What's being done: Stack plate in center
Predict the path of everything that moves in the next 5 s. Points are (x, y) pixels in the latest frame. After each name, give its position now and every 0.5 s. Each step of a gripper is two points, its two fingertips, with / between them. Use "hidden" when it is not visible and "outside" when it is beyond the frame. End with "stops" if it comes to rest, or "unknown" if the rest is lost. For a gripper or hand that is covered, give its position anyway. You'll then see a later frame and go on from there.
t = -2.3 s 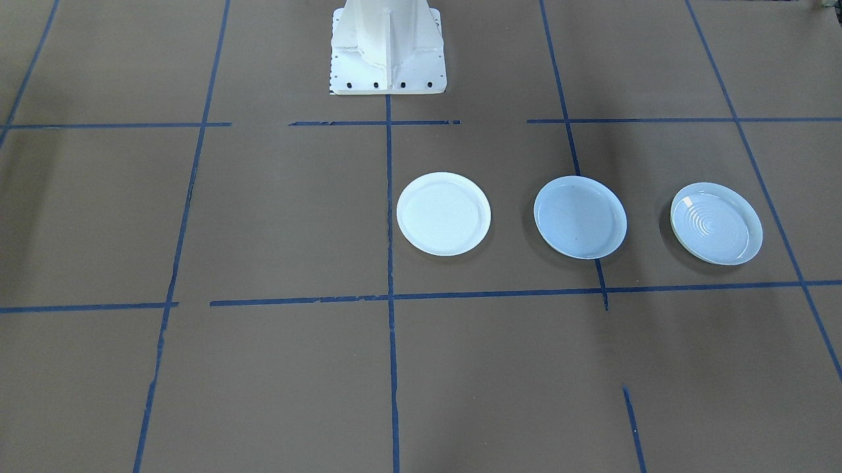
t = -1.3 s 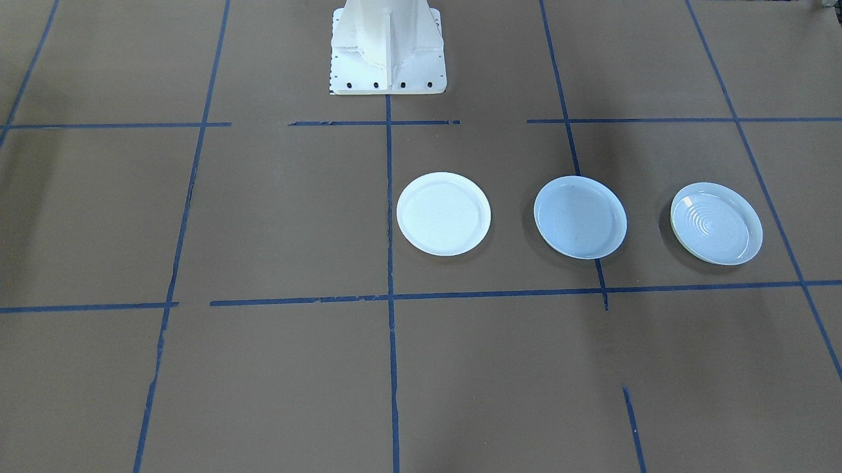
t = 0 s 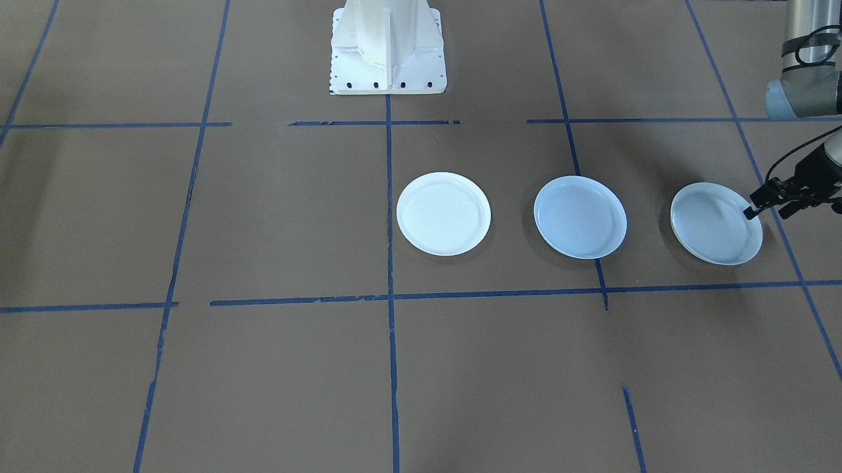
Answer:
light blue plate: (716, 223) (708, 220) (700, 217) (685, 214) (652, 215) (619, 216) (592, 217) (580, 217) stops
black gripper: (746, 214)/(759, 221) (741, 213)/(751, 219) (736, 212)/(744, 217) (723, 211)/(728, 215) (689, 209)/(695, 212) (656, 206)/(661, 209) (626, 200)/(637, 203) (594, 191)/(618, 192) (538, 191)/(567, 190) (482, 192)/(517, 187) (469, 193)/(493, 190)

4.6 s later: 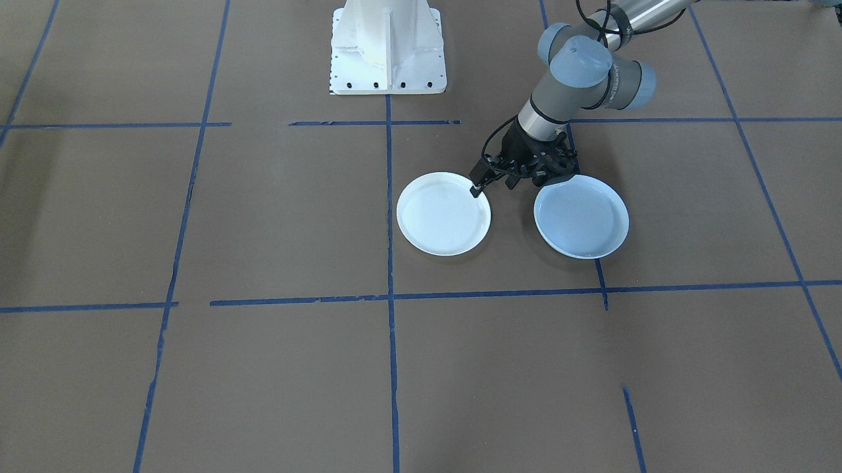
white plate: (443, 213) (443, 213) (460, 204) (486, 189) (512, 175) (565, 195) (574, 203) (578, 210) stops
black gripper: (474, 192)/(509, 187) (469, 193)/(490, 190) (488, 187)/(502, 187) (521, 179)/(531, 180) (554, 170)/(561, 172) (607, 188)/(613, 191) (624, 192)/(640, 196) (636, 194)/(663, 199) (662, 194)/(697, 199) (745, 183)/(780, 190) (803, 176)/(837, 184)

